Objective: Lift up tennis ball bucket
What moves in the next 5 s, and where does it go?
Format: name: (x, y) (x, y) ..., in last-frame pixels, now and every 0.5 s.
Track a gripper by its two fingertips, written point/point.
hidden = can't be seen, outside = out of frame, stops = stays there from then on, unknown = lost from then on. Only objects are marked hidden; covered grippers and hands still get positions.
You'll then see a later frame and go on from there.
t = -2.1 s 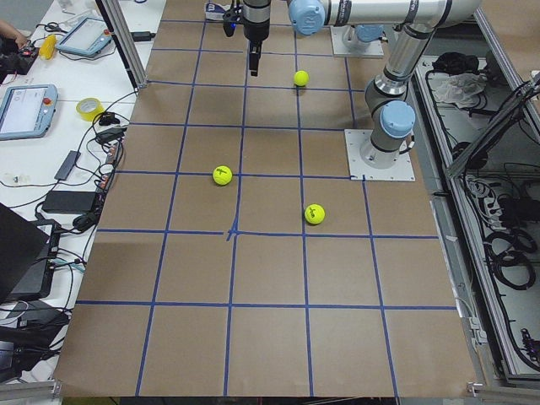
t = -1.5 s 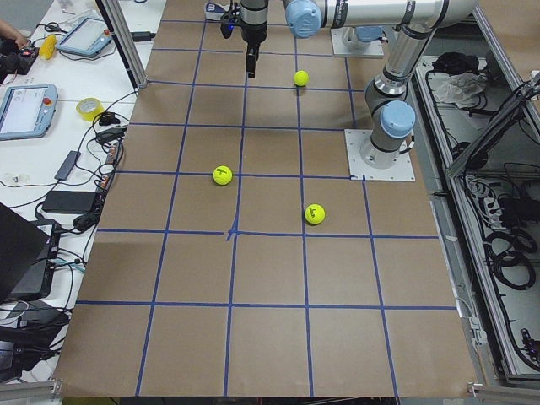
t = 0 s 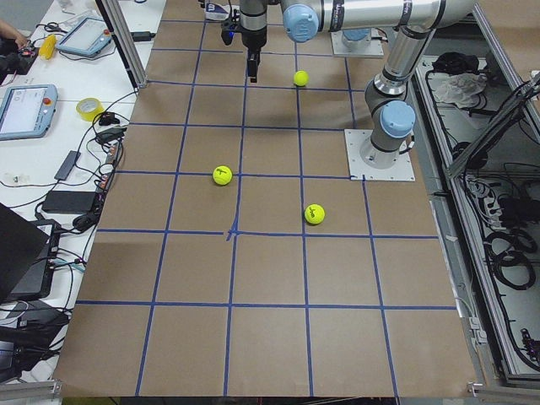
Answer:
clear tennis ball can: (218, 12) (218, 12) (218, 12) (216, 16) (215, 22) (216, 39) (219, 52) (222, 61) (226, 71) stops
right gripper: (253, 83)/(253, 76) (252, 85)/(252, 79) (252, 88)/(251, 81) (253, 90)/(252, 83) (253, 91)/(253, 84) (249, 92)/(249, 86) (246, 95)/(245, 88) (244, 99)/(242, 92) (241, 103)/(240, 96) (238, 104)/(237, 97) (235, 103)/(234, 97)
left gripper: (202, 8)/(203, 3) (205, 12)/(206, 6) (207, 16)/(208, 9) (209, 21)/(207, 15) (213, 27)/(206, 22) (219, 43)/(208, 39) (225, 54)/(211, 52) (229, 63)/(215, 62) (233, 71)/(218, 71) (235, 66)/(219, 66) (236, 56)/(218, 56)

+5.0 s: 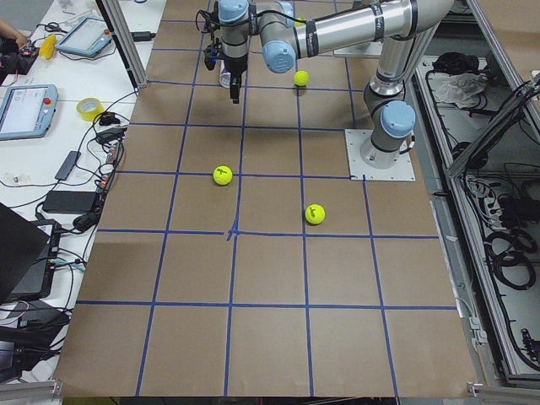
clear tennis ball can: (227, 73) (227, 73) (227, 73) (227, 73) (227, 73) (227, 73) (224, 68) (219, 60) (207, 66) (195, 76) (205, 82)
right gripper: (235, 104)/(234, 97) (231, 97)/(230, 91) (227, 90)/(226, 84) (222, 83)/(222, 78) (224, 82)/(224, 78) (226, 82)/(226, 78) (222, 74)/(222, 71) (216, 63)/(216, 60) (204, 59)/(204, 57) (194, 58)/(194, 56) (202, 64)/(202, 62)

